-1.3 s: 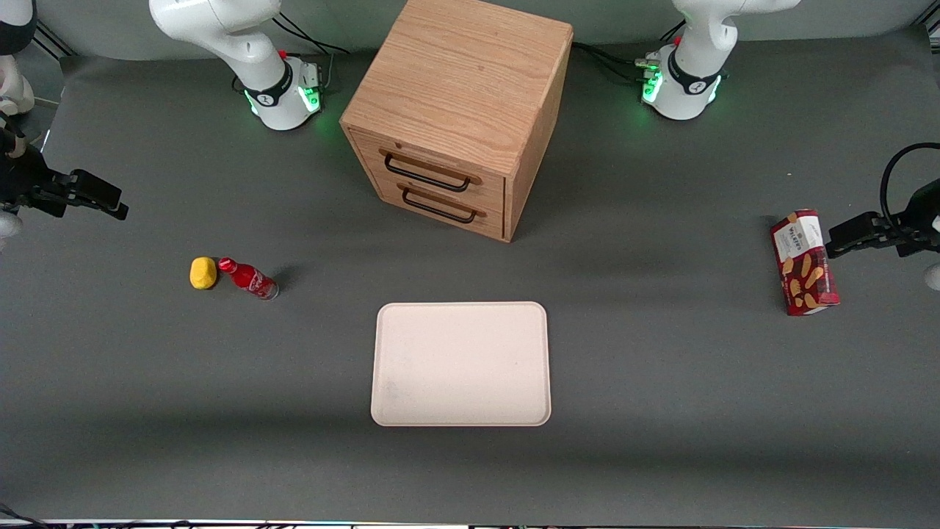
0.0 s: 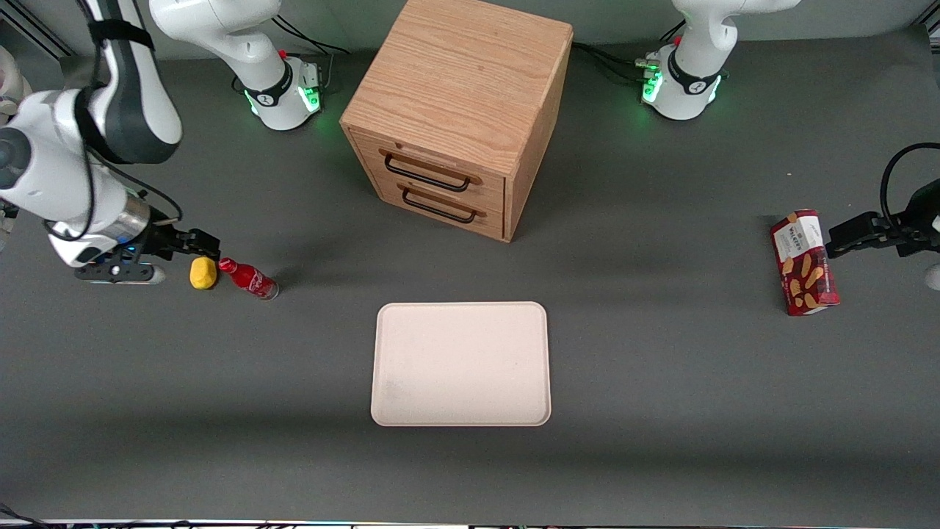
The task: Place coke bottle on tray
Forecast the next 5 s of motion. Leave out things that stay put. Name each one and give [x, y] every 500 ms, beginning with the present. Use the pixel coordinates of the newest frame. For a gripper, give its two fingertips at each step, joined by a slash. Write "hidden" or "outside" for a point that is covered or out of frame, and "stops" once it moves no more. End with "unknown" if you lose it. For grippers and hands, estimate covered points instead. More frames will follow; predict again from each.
red coke bottle: [251, 279] [251, 279] [251, 279] [251, 279] [251, 280] [252, 283] [230, 286] [244, 304] [300, 346] [359, 390] [386, 395]
gripper: [173, 256]/[216, 257] [205, 267]/[245, 267] [211, 274]/[250, 273] [217, 273]/[249, 273] [223, 272]/[248, 272] [230, 273]/[246, 272] [206, 280]/[224, 278] [189, 284]/[211, 280] [278, 339]/[299, 335] [336, 387]/[355, 383] [363, 391]/[381, 386]

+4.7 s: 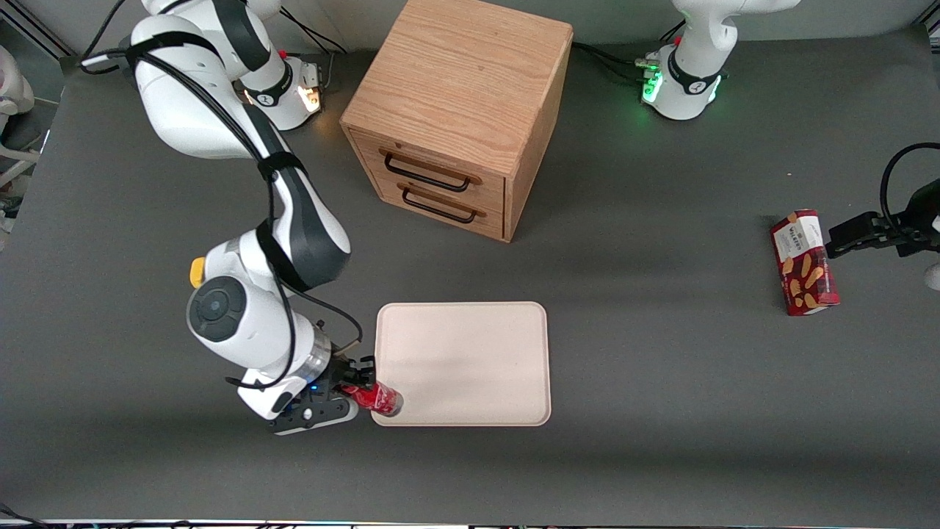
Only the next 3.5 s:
gripper: [352, 391]/[370, 387] [369, 388]/[387, 383] [369, 391]/[387, 386] [363, 400]/[400, 391] [359, 402]/[405, 391] [323, 380]/[373, 373] [220, 305]/[272, 306] [128, 202]/[178, 210]

